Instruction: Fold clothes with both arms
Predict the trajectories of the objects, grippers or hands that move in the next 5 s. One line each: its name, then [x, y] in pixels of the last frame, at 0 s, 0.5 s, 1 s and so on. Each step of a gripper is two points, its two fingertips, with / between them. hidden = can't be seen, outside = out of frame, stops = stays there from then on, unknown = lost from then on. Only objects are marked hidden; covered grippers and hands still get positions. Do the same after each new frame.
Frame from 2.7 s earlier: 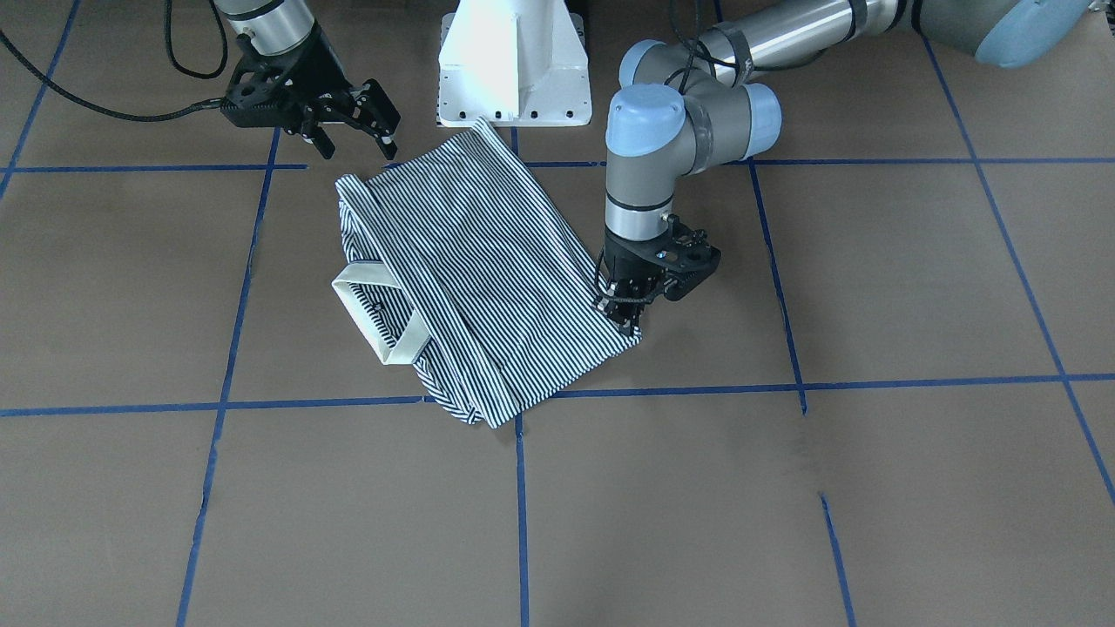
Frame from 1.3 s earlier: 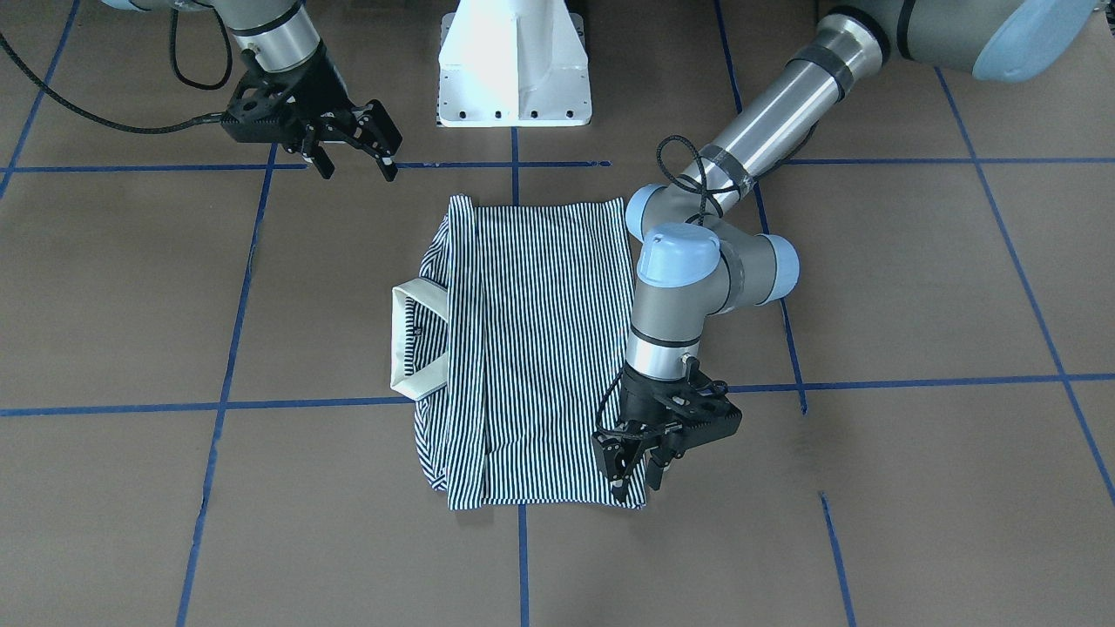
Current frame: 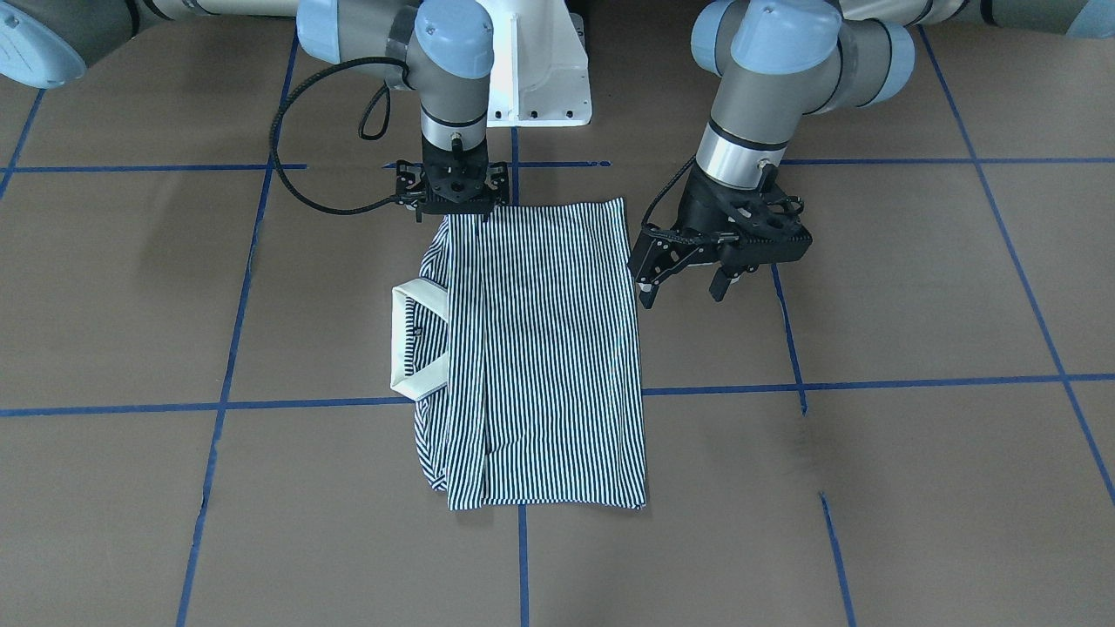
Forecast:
robot's right gripper: [483, 218]/[422, 218] [484, 222]/[428, 223] [473, 222]/[418, 224] [463, 224]/[408, 226] [444, 230]/[388, 233] [400, 231]/[341, 236] [427, 241]/[367, 250] [465, 261]/[409, 272] [462, 261]/[407, 271] [450, 261]/[394, 272] [409, 264]/[352, 275]

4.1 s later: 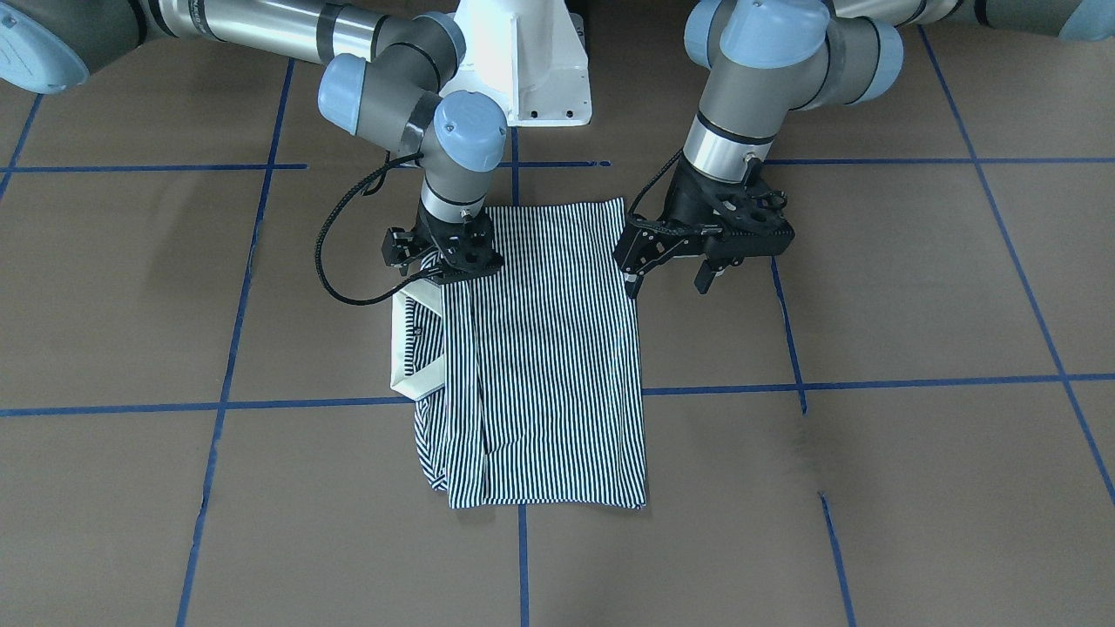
robot's right gripper: [461, 261]/[405, 271] [442, 262]/[386, 272] [394, 266]/[335, 277] [426, 283]/[364, 297] [474, 315]/[415, 332] [465, 320]/[406, 336] [458, 318]/[400, 333] [431, 328]/[371, 342] [366, 344]/[301, 360] [402, 358]/[335, 377] [472, 389]/[408, 411]

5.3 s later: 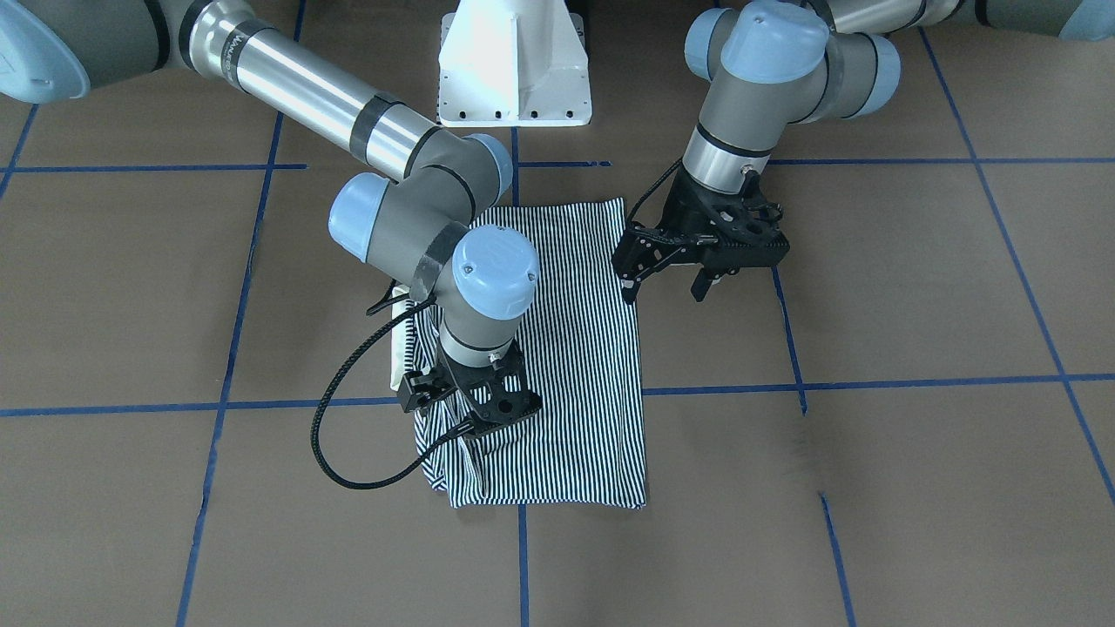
robot's left gripper: [692, 299]/[628, 301] [693, 299]/[629, 301] [692, 299]/[628, 300] [691, 298]/[626, 299] [689, 298]/[624, 298] [687, 295]/[622, 296] [677, 273]/[618, 281] [647, 238]/[601, 260] [636, 216]/[595, 239] [629, 209]/[592, 230] [627, 210]/[595, 229]
robot's right gripper: [485, 388]/[424, 410] [481, 385]/[422, 407] [468, 388]/[409, 409] [448, 399]/[387, 421] [361, 438]/[293, 464] [378, 448]/[304, 476] [405, 382]/[334, 404] [414, 311]/[345, 327] [421, 301]/[353, 314] stops

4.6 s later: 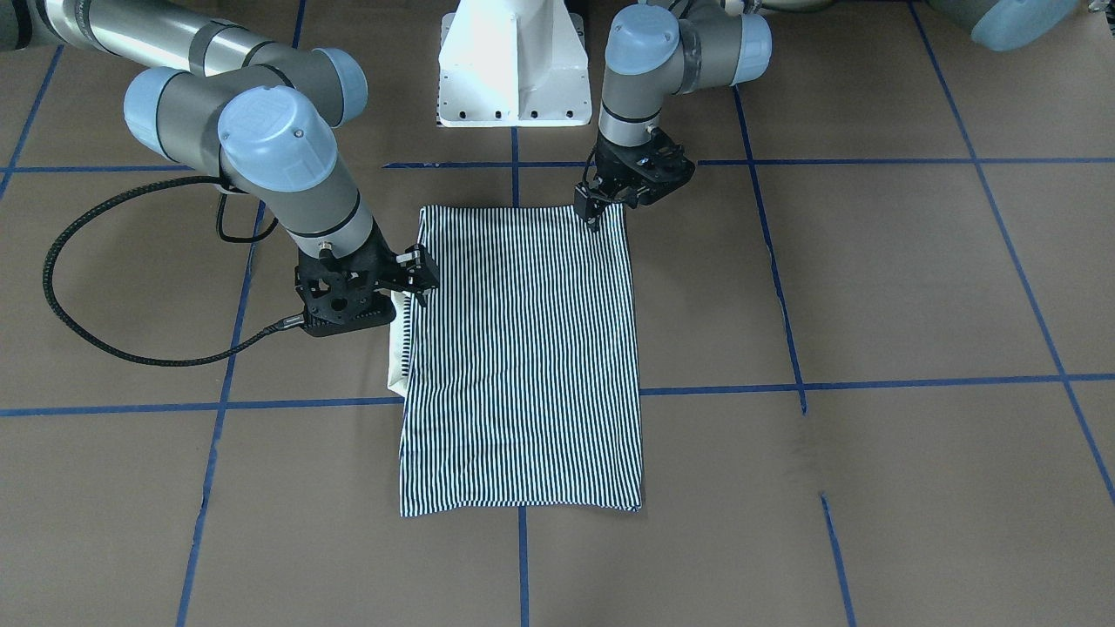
robot's left gripper: [629, 208]/[592, 230] [627, 210]/[596, 228] [625, 211]/[600, 226] [628, 210]/[608, 223] [625, 210]/[607, 221] [618, 212]/[611, 217] [612, 204]/[611, 204] [608, 197]/[607, 198] stops
robot's right gripper: [421, 301]/[353, 314] [421, 302]/[353, 315] [420, 303]/[352, 316] [420, 303]/[352, 316] [417, 303]/[349, 317] [414, 304]/[346, 317] [424, 298]/[356, 304] [467, 255]/[409, 242] [487, 226]/[440, 202] [484, 232]/[441, 206] [479, 236]/[436, 210]

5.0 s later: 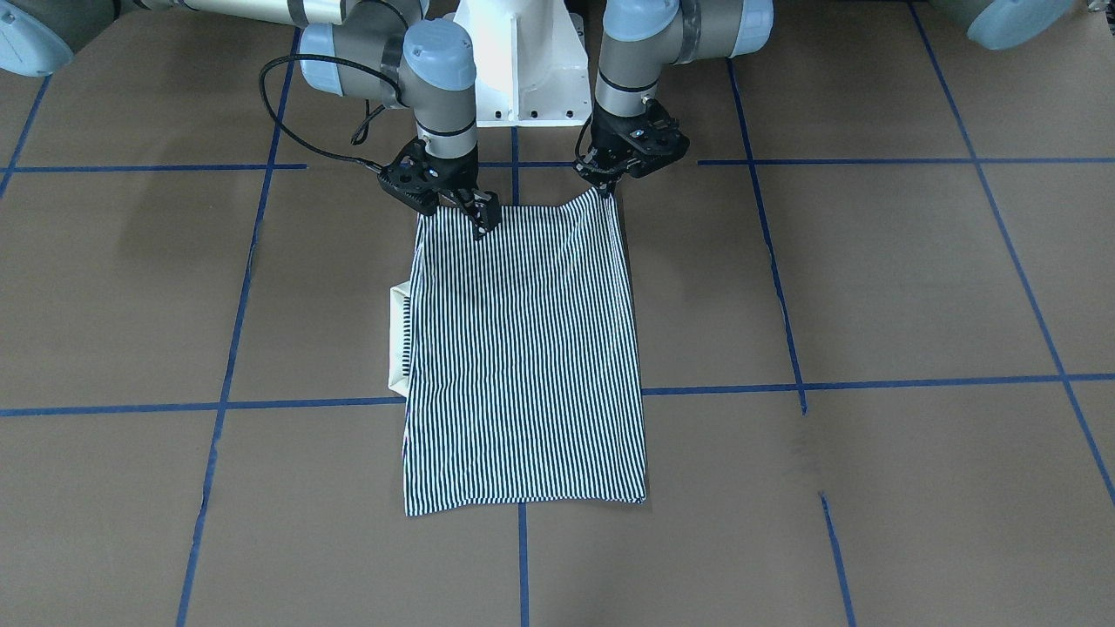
striped shirt with white collar: [521, 355] [520, 353] [520, 351] [519, 348] [520, 338] [523, 306] [526, 279] [528, 299] [530, 319] [528, 338] [526, 357]
robot's left gripper: [605, 196]/[604, 197] [604, 197]/[603, 197] [604, 197]/[603, 197] [603, 196]/[602, 196] [595, 177]/[594, 177] [601, 135]/[600, 136] [598, 126]/[597, 126] [596, 164]/[594, 164] [619, 222]/[618, 222] [620, 239]/[619, 239] [648, 341]/[644, 344]
robot's right gripper: [479, 236]/[436, 210] [477, 237]/[435, 211] [464, 234]/[452, 226] [461, 231]/[458, 229] [466, 214]/[463, 212] [469, 165]/[466, 163] [468, 171]/[465, 170] [456, 219]/[452, 218] [475, 285]/[471, 284] [478, 313]/[474, 312] [487, 387]/[481, 385]

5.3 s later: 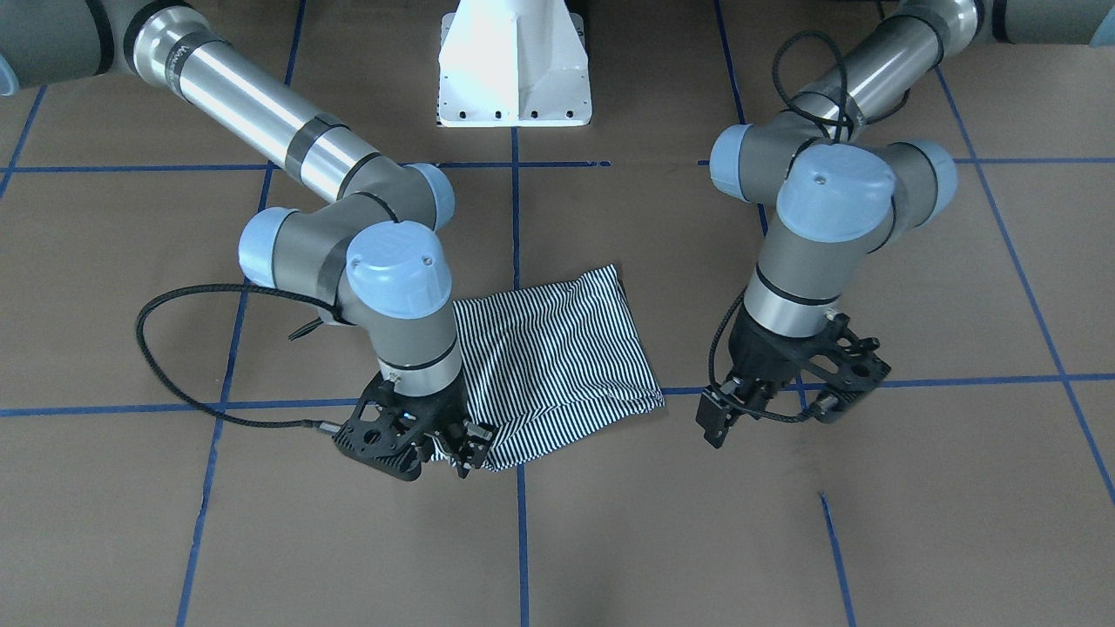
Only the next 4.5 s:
robot's left gripper: [741, 415]/[708, 437] [779, 405]/[726, 435] [866, 366]/[802, 378] outside/[1035, 318] outside outside outside outside outside outside
robot's right gripper: [465, 466]/[438, 455] [429, 499]/[361, 479] [215, 504]/[134, 506] outside outside outside outside outside outside outside

